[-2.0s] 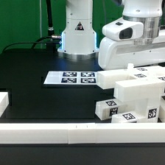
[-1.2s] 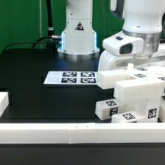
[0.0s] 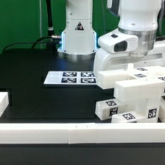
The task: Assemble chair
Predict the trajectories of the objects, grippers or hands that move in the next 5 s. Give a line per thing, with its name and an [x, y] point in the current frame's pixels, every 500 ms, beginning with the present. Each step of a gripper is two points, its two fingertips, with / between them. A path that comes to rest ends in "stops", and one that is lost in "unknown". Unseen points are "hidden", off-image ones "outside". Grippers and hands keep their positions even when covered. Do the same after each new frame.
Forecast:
white cube nut with marker tags: hidden hidden [133, 64] [138, 53] [143, 44] [151, 46] [159, 50] [162, 56] [158, 60] [154, 63] [153, 65]
gripper: [127, 92]/[136, 90] [124, 81]/[134, 79] [125, 61]/[135, 60] [127, 50]/[137, 48] [139, 46]/[150, 44] [143, 47]/[154, 45] [156, 56]/outside [153, 59]/[163, 56] [147, 65]/[157, 61] [145, 66]/[154, 63] [144, 68]/[153, 65]

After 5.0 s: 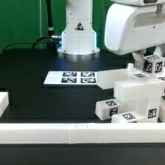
white cube nut with marker tags: [153, 65] [154, 67] [152, 69] [152, 69] [151, 70] [151, 70] [148, 70] [146, 71] stops
white chair assembly with marker tags: [138, 95] [138, 94] [137, 94] [136, 94] [136, 94] [136, 94] [135, 94] stops
gripper: [144, 68]/[153, 65] [144, 71]/[154, 68] [143, 72]/[152, 68] [141, 72]/[151, 69] [141, 72]/[151, 69] [140, 72]/[151, 69] [138, 71]/[153, 71] [139, 71]/[154, 73] [141, 71]/[155, 74] [130, 70]/[164, 74] [128, 73]/[162, 72]

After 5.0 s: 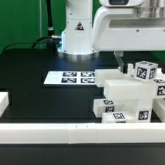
white cube nut with marker tags: [146, 71] [146, 71] [146, 72] [145, 72] [144, 72] [143, 73] [144, 73] [144, 73] [144, 73] [144, 73] [146, 73]
gripper: [128, 73]/[162, 72] [131, 75]/[158, 71] [135, 75]/[152, 72] [137, 74]/[151, 73] [135, 73]/[151, 74] [137, 73]/[150, 76] [132, 71]/[161, 77] [128, 72]/[164, 75] [129, 74]/[163, 73] [131, 76]/[160, 72] [138, 75]/[151, 73]

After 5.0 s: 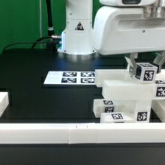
white cube nut with marker tags: [146, 73] [143, 73] [140, 73] [140, 73] [140, 73] [140, 73] [140, 73] [140, 73] [138, 74] [137, 74] [136, 74]
gripper: [138, 75]/[151, 73] [134, 74]/[150, 74] [135, 73]/[150, 75] [134, 73]/[146, 76] [128, 72]/[154, 77] [122, 73]/[157, 76] [121, 76]/[155, 75] [123, 76]/[151, 75] [130, 76]/[145, 75] [130, 75]/[145, 76] [130, 75]/[143, 77]

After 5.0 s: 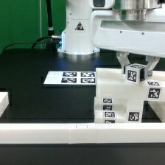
gripper: [130, 75]/[143, 77] [132, 74]/[142, 78] [126, 72]/[153, 79] [122, 74]/[156, 77] [120, 76]/[154, 75] [120, 77]/[151, 75] [128, 76]/[143, 75] [128, 75]/[143, 76] [130, 74]/[144, 77] [133, 74]/[144, 78] [128, 70]/[154, 78]

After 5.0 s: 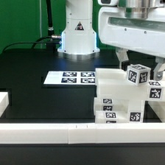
gripper: [128, 70]/[154, 78] [124, 72]/[158, 76] [123, 74]/[157, 74] [126, 75]/[152, 73] [131, 75]/[146, 74] [131, 74]/[147, 75] [134, 73]/[147, 76] [136, 73]/[147, 77] [126, 72]/[157, 78] [123, 74]/[159, 76] [122, 76]/[156, 74]

